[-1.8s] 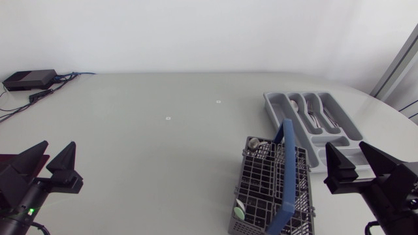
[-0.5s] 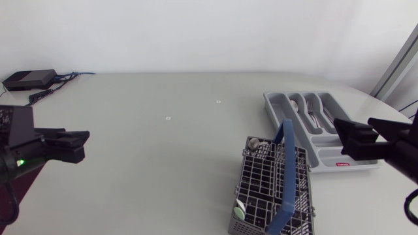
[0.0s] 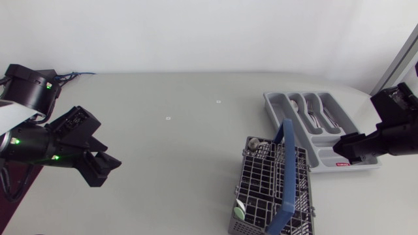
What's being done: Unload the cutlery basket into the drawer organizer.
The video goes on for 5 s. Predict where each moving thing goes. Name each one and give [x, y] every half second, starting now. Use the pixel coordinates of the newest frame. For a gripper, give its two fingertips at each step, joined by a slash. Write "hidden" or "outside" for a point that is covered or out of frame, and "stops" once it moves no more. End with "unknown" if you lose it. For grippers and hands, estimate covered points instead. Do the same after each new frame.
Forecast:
gray cutlery basket with blue handle: [273, 189] [273, 189] [236, 175] [221, 169] [221, 168] [220, 167] [217, 164] [215, 162] stops
small metal spoon: [252, 149] [252, 149] [232, 137] [222, 131] [221, 131] [215, 131] [202, 133] [189, 135] [184, 135] stops
metal spoon: [259, 148] [259, 148] hidden hidden hidden hidden hidden [188, 131] stops
pale green and white utensil: [240, 212] [240, 212] [201, 182] [183, 169] [182, 168] [184, 172] [188, 179] [193, 185] [195, 188] [195, 188] [200, 186]
robot's left gripper: [108, 154]/[125, 175] [126, 160]/[134, 191] [124, 160]/[133, 192] [132, 163]/[140, 195] [162, 200]/[162, 217] [170, 201]/[170, 209] [170, 173]/[171, 179] [182, 188]/[182, 195] [168, 172]/[169, 178] [168, 123]/[171, 127] [180, 124]/[182, 127]
robot's right gripper: [331, 152]/[362, 143] [317, 220]/[331, 193] [275, 214]/[284, 185] [263, 188]/[276, 159] [279, 149]/[288, 139] [269, 136]/[270, 136] [267, 152]/[267, 152] [236, 131]/[236, 131] [243, 126]/[243, 126] [255, 188]/[255, 188] [243, 198]/[243, 198]

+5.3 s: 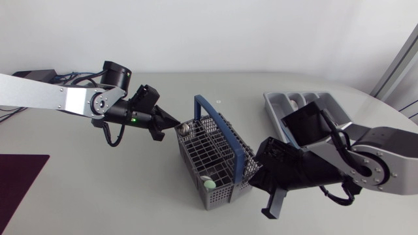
gray cutlery basket with blue handle: [216, 158] [215, 150] [209, 146] [209, 146] [207, 146] stops
small metal spoon: [185, 135] [183, 145] [181, 153] [182, 153] [178, 153] [177, 153] [177, 153] [177, 153] [177, 153] [178, 151] [178, 149]
metal spoon: [189, 130] [184, 139] [179, 146] [180, 146] [177, 146] stops
pale green and white utensil: [209, 184] [243, 167] [246, 151] [247, 151] [245, 152] stops
robot's left gripper: [181, 129]/[183, 132] [171, 147]/[172, 151] [168, 158]/[169, 163] [165, 154]/[167, 158] [154, 147]/[156, 151] [150, 149]/[158, 169] [160, 145]/[173, 163] [166, 148]/[179, 161] [173, 151]/[181, 159] [178, 155]/[182, 158] [178, 152]/[180, 154]
robot's right gripper: [249, 184]/[249, 184] [255, 152]/[255, 152] [249, 136]/[249, 136] [252, 149]/[252, 149] [261, 154]/[264, 150] [260, 170]/[278, 148] [260, 174]/[279, 151] [259, 176]/[279, 152] [259, 176]/[279, 152] [259, 177]/[278, 154] [258, 181]/[278, 158]

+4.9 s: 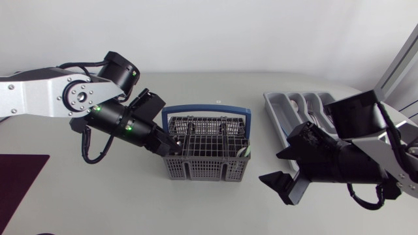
small metal spoon: [179, 151] [176, 140] [173, 138] [170, 135] [167, 128] [183, 149] [207, 187] [221, 183] [224, 182] [234, 179] [254, 169]
robot's left gripper: [179, 155]/[181, 157] [175, 141]/[178, 143] [173, 141]/[175, 142] [170, 139]/[171, 141] [162, 127]/[163, 129] [179, 153]/[179, 158] [203, 198]/[202, 205] [217, 191]/[215, 197] [219, 189]/[217, 195] [217, 169]/[210, 192] [179, 109]/[182, 133]
robot's right gripper: [258, 181]/[278, 158] [259, 181]/[278, 157] [250, 187]/[268, 159] [232, 198]/[247, 164] [227, 193]/[243, 159] [229, 191]/[243, 148] [230, 222]/[232, 169] [224, 218]/[222, 182] [222, 199]/[221, 191] [225, 197]/[225, 197] [255, 178]/[255, 178]

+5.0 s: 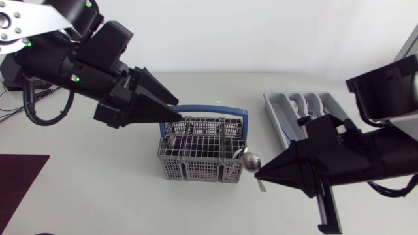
small metal spoon: [254, 169] [307, 160] [338, 156] [342, 155] [344, 159] [340, 163] stops
robot's left gripper: [179, 109]/[182, 133] [154, 125]/[165, 151] [150, 130]/[160, 159] [149, 130]/[159, 159] [149, 130]/[159, 159] [150, 133]/[159, 164] [147, 134]/[160, 162] [139, 136]/[152, 162] [135, 139]/[149, 163] [136, 139]/[148, 164] [137, 141]/[146, 166]
robot's right gripper: [255, 178]/[255, 178] [307, 166]/[307, 166] [335, 159]/[335, 159] [342, 152]/[342, 152] [343, 162]/[343, 158] [341, 166]/[349, 139] [300, 165]/[310, 135] [231, 159]/[246, 129] [187, 167]/[209, 143] [164, 150]/[189, 134] [159, 143]/[185, 130]

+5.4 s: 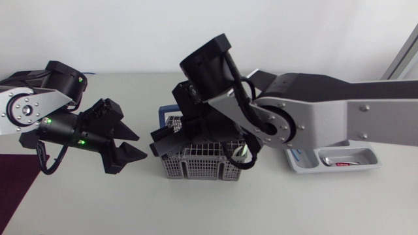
metal spoon: hidden hidden [174, 147] hidden hidden hidden [174, 147] [174, 145] [173, 139] [177, 133] [185, 130]
robot's left gripper: [139, 143]/[149, 167] [141, 144]/[150, 167] [141, 147]/[150, 170] [142, 148]/[151, 170] [143, 148]/[152, 170] [143, 148]/[152, 170] [143, 149]/[152, 171] [143, 149]/[152, 171] [143, 151]/[152, 173] [142, 149]/[151, 172] [146, 149]/[155, 174]
robot's right gripper: [156, 142]/[185, 129] [155, 147]/[183, 134] [155, 150]/[181, 140] [161, 146]/[176, 141] [166, 146]/[173, 144] [170, 148]/[171, 147] [170, 149]/[170, 149] [170, 142]/[170, 142] [168, 141]/[168, 141] [167, 134]/[167, 134] [175, 126]/[175, 126]

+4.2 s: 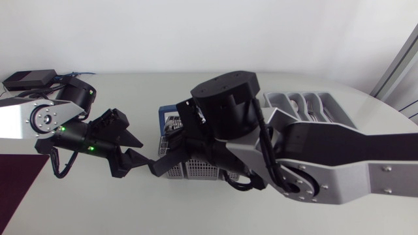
metal spoon: [172, 136] [180, 132] [188, 128] [197, 124] [232, 126] [276, 128] [303, 128] [320, 130] [340, 133] [346, 138] [349, 144]
robot's left gripper: [143, 150]/[152, 172] [144, 148]/[152, 172] [149, 150]/[157, 176] [153, 152]/[161, 178] [158, 155]/[167, 183] [162, 157]/[170, 185] stops
robot's right gripper: [166, 136]/[166, 136] [169, 129]/[169, 129] [181, 122]/[181, 122] [195, 124]/[195, 124] [232, 123]/[232, 123] [281, 121]/[281, 121] [308, 126]/[308, 126] [320, 122]/[320, 122] [343, 127]/[343, 127] [355, 127]/[355, 127] [355, 142]/[355, 142]

